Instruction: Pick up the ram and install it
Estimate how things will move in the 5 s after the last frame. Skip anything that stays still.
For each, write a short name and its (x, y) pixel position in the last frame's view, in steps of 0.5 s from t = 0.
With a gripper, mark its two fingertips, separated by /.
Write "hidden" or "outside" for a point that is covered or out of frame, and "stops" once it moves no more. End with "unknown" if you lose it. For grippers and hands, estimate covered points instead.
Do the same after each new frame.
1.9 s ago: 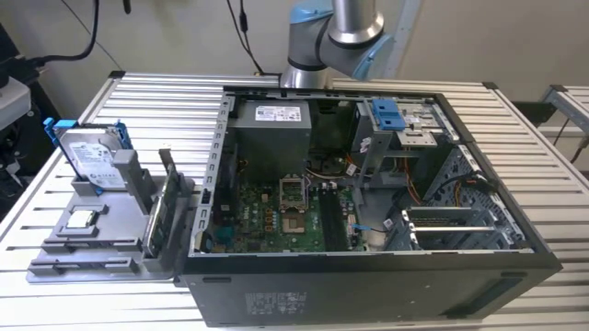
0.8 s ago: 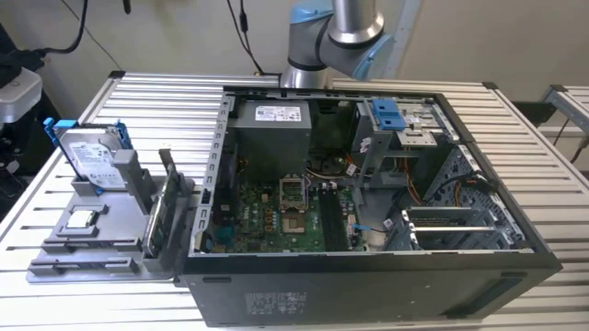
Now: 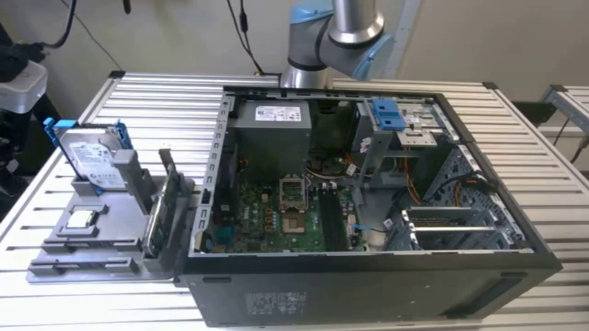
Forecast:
gripper: (20, 194)/(19, 194) (20, 194)/(20, 194) (21, 194)/(21, 194) (23, 194)/(22, 194) (24, 194)/(24, 195) (27, 197)/(26, 197) (29, 197)/(28, 198) stops

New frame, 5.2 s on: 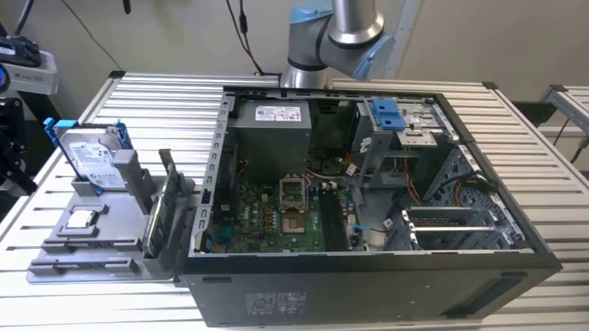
gripper: (31, 196)/(31, 196) (35, 190)/(28, 202) (38, 184)/(24, 207) (38, 185)/(24, 208) (40, 189)/(26, 212) (42, 193)/(28, 216) (45, 196)/(31, 218) (48, 198)/(35, 221) (52, 200)/(39, 222) (55, 202)/(42, 224) (57, 204)/(45, 227)

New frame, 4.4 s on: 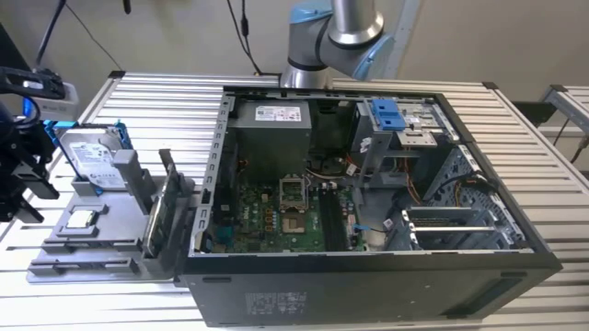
gripper: (54, 202)/(42, 224) (57, 204)/(45, 226) (58, 206)/(47, 228) (60, 208)/(49, 230) (63, 211)/(51, 232) (65, 213)/(53, 235) (67, 215)/(56, 237) (69, 218)/(59, 240) (72, 222)/(62, 243) (75, 225)/(65, 247) (77, 230)/(67, 251)

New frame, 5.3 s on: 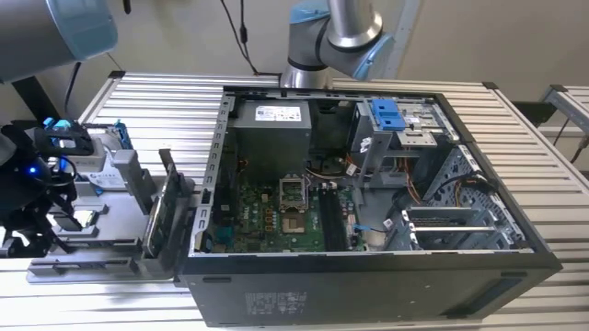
gripper: (78, 233)/(68, 254) (79, 237)/(70, 259) (81, 241)/(71, 262) (82, 244)/(73, 265) (82, 247)/(73, 268) (81, 249)/(72, 270) (83, 252)/(74, 273) (85, 255)/(77, 275) (85, 256)/(77, 277) stops

